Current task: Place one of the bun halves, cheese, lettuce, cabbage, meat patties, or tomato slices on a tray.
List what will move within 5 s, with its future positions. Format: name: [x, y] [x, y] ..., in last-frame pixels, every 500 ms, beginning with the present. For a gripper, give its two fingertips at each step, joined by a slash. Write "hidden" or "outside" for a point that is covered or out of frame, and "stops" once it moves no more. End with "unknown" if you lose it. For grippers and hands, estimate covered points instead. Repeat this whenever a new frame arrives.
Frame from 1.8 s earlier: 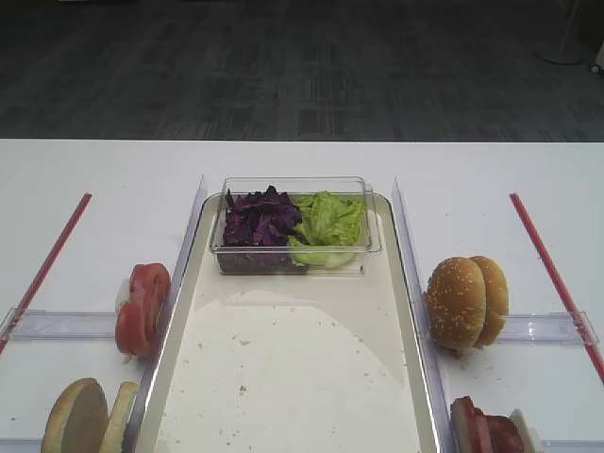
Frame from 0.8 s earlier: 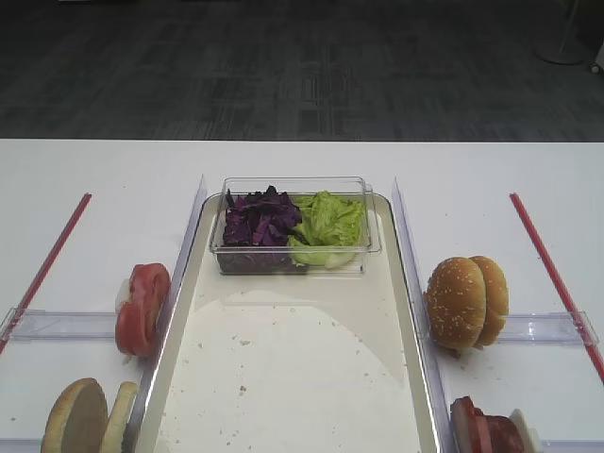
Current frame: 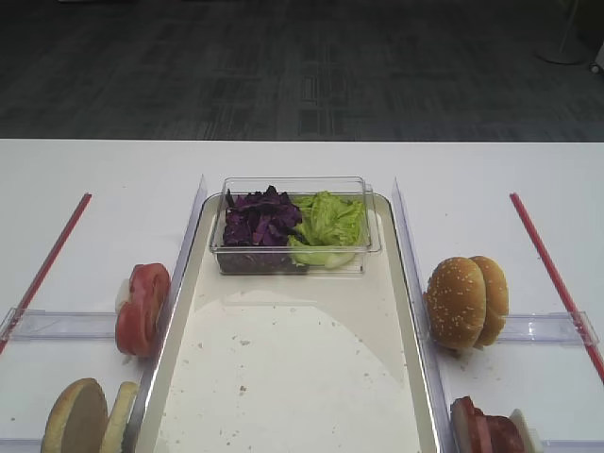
robot's left gripper: outside outside outside outside outside outside/[67, 413] [76, 410]/[157, 406] [86, 406]/[164, 403] [104, 407]/[178, 406] [99, 436]/[166, 433] [92, 439]/[146, 436]

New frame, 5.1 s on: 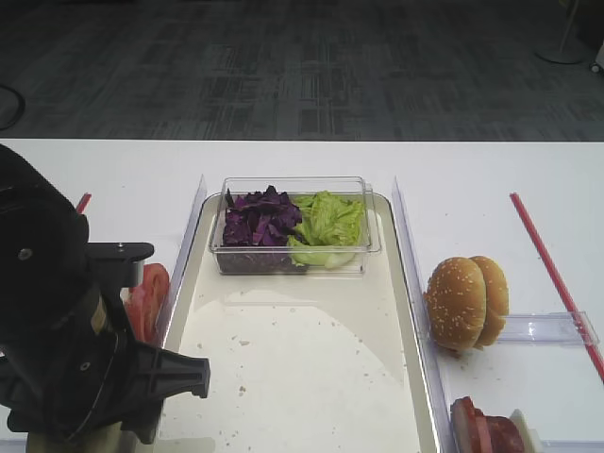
pale bottom bun half: [115, 429] [105, 438] [99, 443] [98, 443] [97, 411] [84, 346] [88, 299] [70, 285] [80, 268] [175, 237] [271, 185]
robot's left gripper: [92, 438]/[144, 436] [101, 434]/[130, 433] [109, 434]/[117, 433] [105, 438]/[111, 438] [102, 402]/[107, 402] [83, 330]/[89, 331] [88, 285]/[93, 285] [58, 265]/[63, 265] [76, 258]/[80, 258] [179, 231]/[182, 230] [285, 162]/[288, 160]

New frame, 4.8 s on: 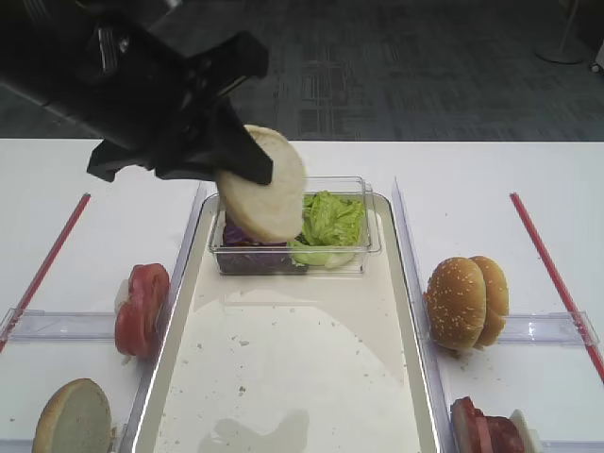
pale bottom bun half: [261, 184] [291, 190] [296, 246] [294, 295] [294, 321] [293, 339] [291, 341] [286, 342] [281, 347] stops
robot's left gripper: [266, 180]/[269, 179] [299, 187]/[302, 185] [303, 247]/[306, 246] [303, 294]/[305, 293] [308, 314]/[310, 312] [298, 345]/[300, 344] [298, 339]/[300, 338] [293, 340]/[304, 334] [281, 349]/[294, 344] stops

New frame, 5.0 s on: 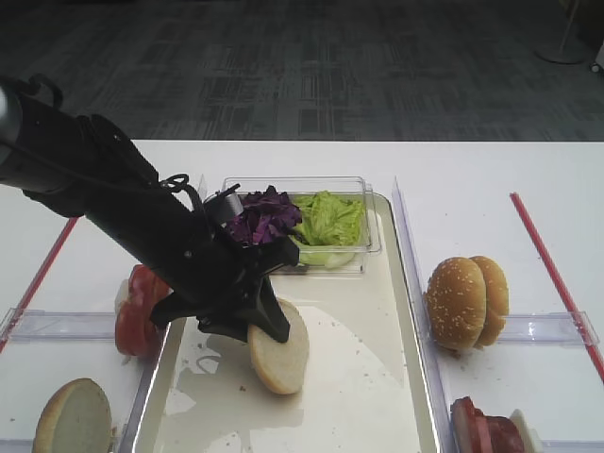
pale bottom bun half: [278, 345] [274, 337] [269, 329] [268, 327] [273, 331] [271, 339] [265, 346] stops
robot's left gripper: [279, 347]/[291, 341] [279, 347]/[291, 342] [277, 345]/[292, 339] [264, 325]/[279, 318] [256, 332]/[271, 325] [239, 301]/[254, 294] [223, 276]/[239, 268] [223, 278]/[238, 269] [169, 258]/[187, 253] [47, 248]/[86, 248] outside/[31, 243]

